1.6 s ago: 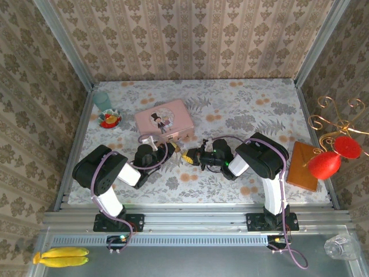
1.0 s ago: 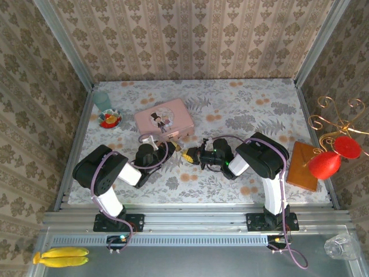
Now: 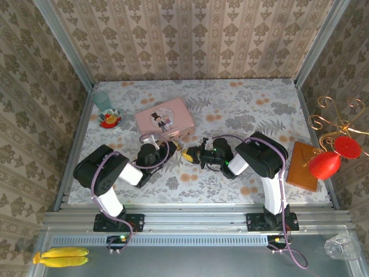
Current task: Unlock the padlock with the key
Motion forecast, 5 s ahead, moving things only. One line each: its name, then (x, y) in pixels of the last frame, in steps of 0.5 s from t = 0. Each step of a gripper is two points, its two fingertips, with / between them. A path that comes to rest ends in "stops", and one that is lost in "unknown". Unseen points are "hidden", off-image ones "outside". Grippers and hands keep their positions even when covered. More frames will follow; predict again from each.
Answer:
pink tin case: (165, 120) (166, 120) (167, 119) (168, 120) (171, 122) stops
robot's right gripper: (183, 153)/(184, 154) (184, 152)/(184, 152) (185, 150)/(185, 150) (186, 150)/(187, 153) (188, 153)/(190, 157) (192, 153)/(196, 156) (190, 160)/(195, 159) (186, 158)/(190, 155) (186, 156)/(190, 153) (187, 155)/(188, 154) (185, 157)/(185, 156)

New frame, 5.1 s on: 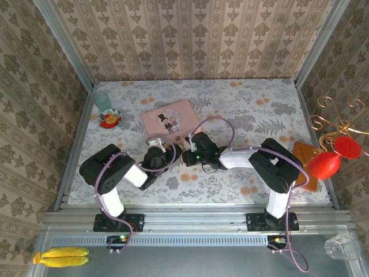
brass padlock: (182, 147) (182, 148) (182, 148) (186, 148) (190, 148) stops
small metal key: (185, 155) (184, 156) (184, 156) (187, 156) (192, 156) (193, 156) (193, 156) (193, 156) (192, 156) (189, 157) (188, 157)
robot's left gripper: (182, 147)/(182, 147) (181, 147)/(182, 146) (175, 151)/(179, 148) (173, 154)/(177, 149) (174, 152)/(179, 148) (167, 143)/(173, 141) (145, 136)/(155, 134) (154, 141)/(163, 140) stops
robot's right gripper: (184, 157)/(185, 157) (183, 157)/(183, 157) (183, 158)/(183, 158) (189, 157)/(189, 157) (192, 158)/(195, 158) (197, 156)/(203, 156) (199, 147)/(206, 147) (195, 146)/(203, 147) (191, 143)/(197, 143) (190, 143)/(193, 143) (188, 142)/(191, 143)

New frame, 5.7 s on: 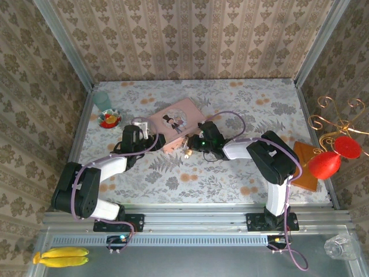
brass padlock: (187, 148) (188, 147) (189, 144) (191, 141) (195, 137) (195, 144) (195, 153) (197, 164) (200, 176) stops
small metal key: (187, 156) (185, 154) (185, 150) (187, 147) (191, 142) (193, 151) (196, 162) (199, 173) (203, 184) stops
robot's left gripper: (156, 139)/(164, 137) (156, 139)/(165, 138) (157, 139)/(165, 138) (157, 139)/(165, 138) (156, 139)/(165, 138) (152, 140)/(161, 139) (145, 142)/(154, 140) (143, 139)/(153, 137) stops
robot's right gripper: (189, 143)/(189, 143) (191, 141)/(191, 142) (193, 140)/(193, 140) (196, 137)/(196, 137) (201, 132)/(201, 133) (198, 134)/(199, 134) (196, 153)/(197, 153) (202, 170)/(203, 170) (200, 174)/(201, 173) (199, 174)/(199, 174) (198, 173)/(205, 171)

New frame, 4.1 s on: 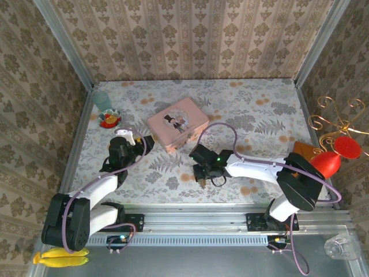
robot's left gripper: (142, 138)/(152, 136) (142, 138)/(152, 136) (141, 138)/(152, 136) (136, 138)/(153, 136) (121, 131)/(143, 129) (114, 124)/(136, 124) (110, 128)/(132, 128) (108, 134)/(128, 133) stops
robot's right gripper: (200, 174)/(200, 174) (198, 175)/(200, 174) (199, 171)/(206, 169) (209, 148)/(229, 136) (233, 134)/(255, 127) (247, 136)/(269, 133) (241, 135)/(262, 131) (245, 131)/(265, 128) (250, 129)/(271, 127) (242, 131)/(261, 127) (242, 130)/(261, 128)

